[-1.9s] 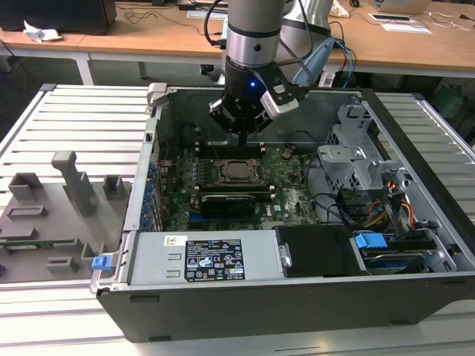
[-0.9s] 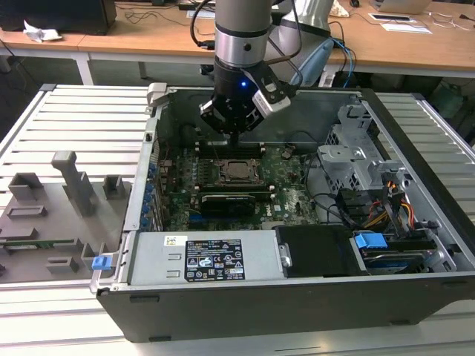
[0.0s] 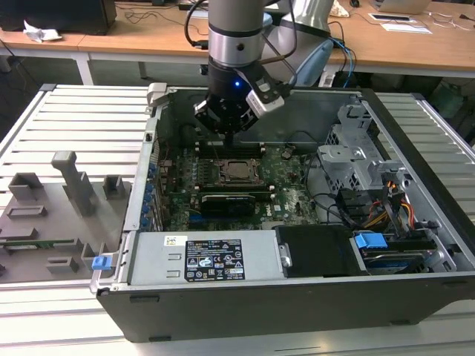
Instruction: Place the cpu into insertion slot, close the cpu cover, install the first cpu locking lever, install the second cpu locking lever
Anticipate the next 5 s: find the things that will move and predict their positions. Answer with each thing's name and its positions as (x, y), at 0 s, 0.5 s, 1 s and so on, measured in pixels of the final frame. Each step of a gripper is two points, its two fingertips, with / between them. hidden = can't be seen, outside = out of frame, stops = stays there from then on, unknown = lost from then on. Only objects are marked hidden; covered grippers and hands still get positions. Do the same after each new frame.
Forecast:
gripper: (228, 148)/(228, 148) (225, 148)/(225, 148) (215, 148)/(215, 148) (210, 148)/(209, 148) (205, 148)/(204, 148) (204, 146)/(204, 146) (204, 144)/(204, 144) (204, 143)/(204, 143) (205, 142)/(205, 142) (208, 142)/(208, 142) (210, 142)/(209, 142)

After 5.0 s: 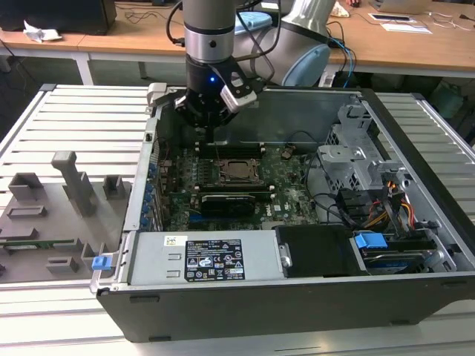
first metal CPU locking lever: (217, 148) (222, 149) (227, 151) (232, 153) stops
gripper: (210, 142)/(209, 142) (211, 142)/(211, 142) (214, 142)/(214, 142) (218, 142)/(218, 142) (225, 143)/(225, 143) (229, 144)/(229, 144) (230, 142)/(230, 142) (231, 144)/(231, 144) (233, 146)/(233, 146) stops

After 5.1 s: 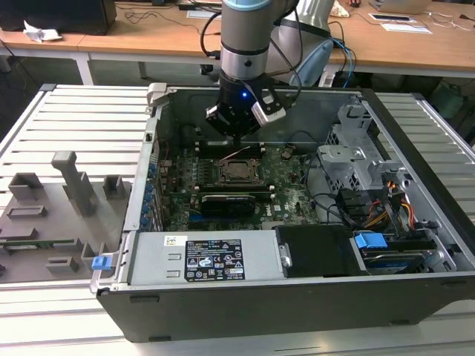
gripper: (236, 148)/(235, 148) (236, 149)/(236, 150) (241, 151)/(241, 151) (243, 151)/(243, 151) (244, 153)/(243, 153) (244, 155)/(244, 155) stops

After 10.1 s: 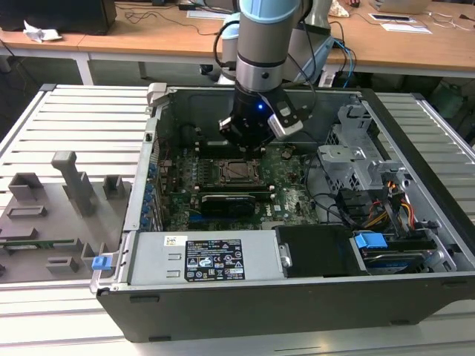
gripper: (248, 160)/(248, 160) (248, 155)/(248, 155) (248, 156)/(248, 156) (249, 159)/(249, 159) (249, 161)/(249, 161) (249, 162)/(249, 162) (249, 163)/(249, 163) (250, 167)/(250, 167) (250, 170)/(250, 170) stops

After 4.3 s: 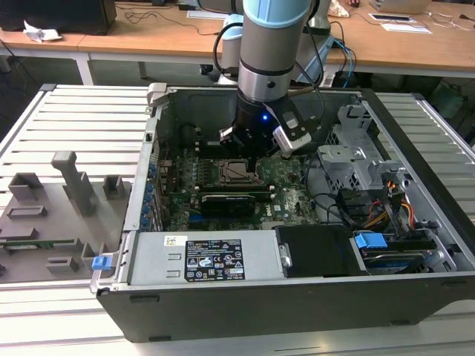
gripper: (250, 171)/(250, 171) (251, 171)/(250, 171) (251, 172)/(250, 172) (251, 174)/(251, 174) (251, 174)/(251, 174) (249, 176)/(248, 176) (242, 176)/(242, 176) (235, 178)/(235, 178) (230, 181)/(230, 181) (228, 180)/(228, 180) (225, 182)/(225, 182)

